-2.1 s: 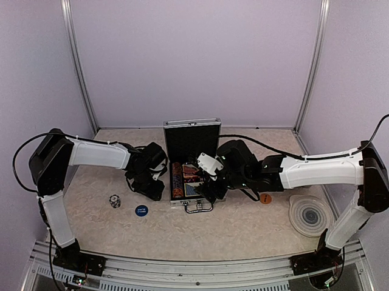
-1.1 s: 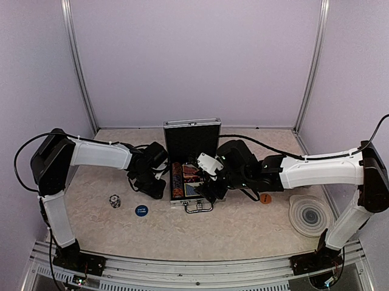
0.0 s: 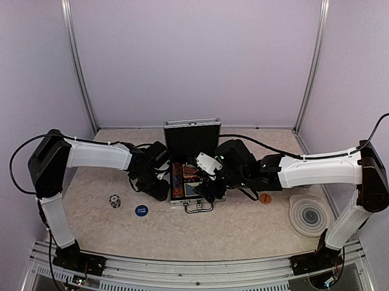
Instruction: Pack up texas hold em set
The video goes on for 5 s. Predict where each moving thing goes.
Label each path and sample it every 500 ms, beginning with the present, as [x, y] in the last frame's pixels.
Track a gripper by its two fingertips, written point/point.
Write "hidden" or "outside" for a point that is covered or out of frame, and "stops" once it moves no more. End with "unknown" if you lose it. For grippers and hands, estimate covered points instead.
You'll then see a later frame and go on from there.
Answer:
robot's left gripper: [153, 192]/[166, 199] [155, 193]/[167, 199] [158, 194]/[166, 198] [158, 193]/[165, 196] [155, 190]/[166, 195] [129, 163]/[151, 166] [110, 161]/[131, 160] stops
robot's right gripper: [194, 190]/[208, 170] [194, 190]/[208, 170] [194, 191]/[208, 171] [194, 190]/[207, 170] [189, 190]/[203, 170] [165, 195]/[176, 175] [149, 203]/[157, 184] [151, 212]/[159, 195] [148, 212]/[158, 198] [151, 212]/[162, 198] [159, 189]/[165, 178]

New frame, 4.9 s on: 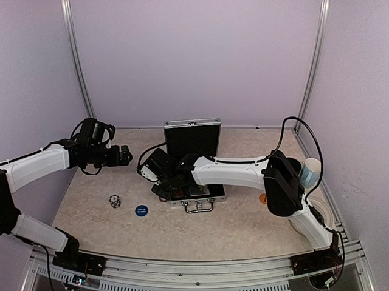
red poker chip: [164, 198] [164, 198] hidden hidden hidden hidden [180, 230] [180, 230] hidden [180, 230] hidden
robot's right gripper: [159, 191]/[164, 181] [164, 188]/[167, 176] [160, 196]/[162, 182] [161, 195]/[161, 179] [163, 204]/[163, 188] [168, 221]/[169, 205] [171, 224]/[176, 205] [181, 228]/[188, 210] [179, 238]/[185, 218] [178, 240]/[183, 221] [177, 239]/[181, 223]

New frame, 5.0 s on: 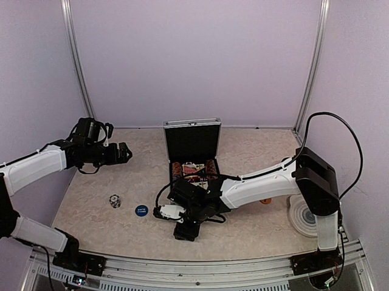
robot's left gripper: [111, 158]/[131, 154] [111, 158]/[131, 154] [112, 158]/[132, 154] [128, 161]/[146, 161] [147, 174]/[160, 175] [150, 177]/[162, 177] [141, 172]/[155, 172] [137, 170]/[152, 169] stops
robot's right gripper: [177, 239]/[181, 223] [177, 238]/[179, 226] [177, 237]/[179, 227] [177, 230]/[180, 219] [177, 207]/[181, 194] [178, 209]/[184, 192] [181, 223]/[189, 209] [182, 229]/[191, 216] [179, 228]/[187, 214] [175, 225]/[183, 213] [176, 225]/[182, 214]

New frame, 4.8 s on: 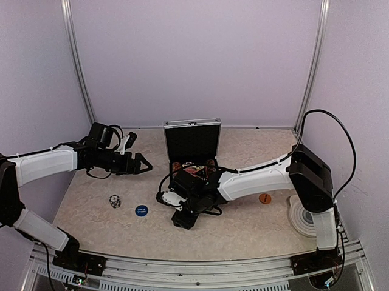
robot's left gripper: [136, 169]/[151, 167] [136, 169]/[151, 167] [136, 169]/[151, 167] [136, 169]/[151, 167] [139, 170]/[153, 169] [142, 181]/[155, 179] stops
robot's right gripper: [176, 224]/[183, 213] [177, 225]/[182, 215] [177, 224]/[181, 216] [181, 221]/[186, 211] [182, 219]/[186, 209] [184, 213]/[188, 202] [185, 226]/[192, 212] [186, 231]/[193, 217] [182, 228]/[188, 215] [181, 225]/[185, 217] [183, 224]/[187, 217]

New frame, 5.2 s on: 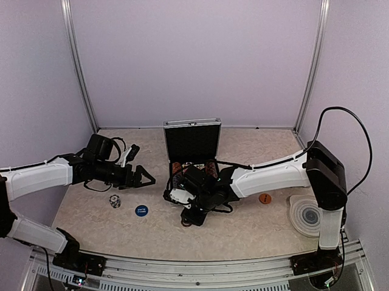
robot's right gripper: [184, 222]/[188, 214] [184, 225]/[190, 212] [184, 229]/[191, 215] [184, 227]/[188, 217] [184, 226]/[189, 217] [183, 221]/[188, 209] [184, 228]/[190, 215] [183, 227]/[187, 217] [182, 226]/[184, 218] [184, 230]/[188, 218] [185, 228]/[188, 220]

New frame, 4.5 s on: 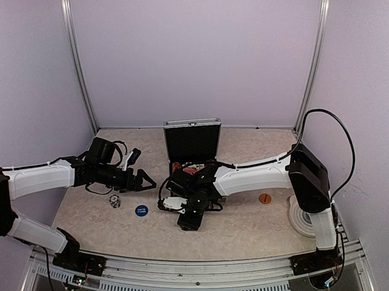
red poker chip: [186, 227] [186, 226] [186, 225] hidden [185, 225] [185, 224] [184, 221] [184, 217] hidden hidden hidden
robot's left gripper: [141, 187]/[155, 185] [142, 187]/[155, 185] [142, 187]/[155, 185] [142, 187]/[156, 185] [142, 186]/[156, 185] [142, 187]/[156, 185] [142, 187]/[156, 185] [144, 189]/[157, 187] [152, 194]/[165, 191] [162, 195]/[173, 192] [168, 199]/[178, 196]
robot's right gripper: [184, 230]/[188, 218] [185, 228]/[188, 220] [184, 227]/[187, 216] [187, 231]/[191, 217] [184, 229]/[187, 218] [184, 228]/[186, 219] [182, 224]/[185, 215] [182, 213]/[185, 203] [184, 208]/[187, 197] [183, 205]/[186, 194] [182, 204]/[185, 194]

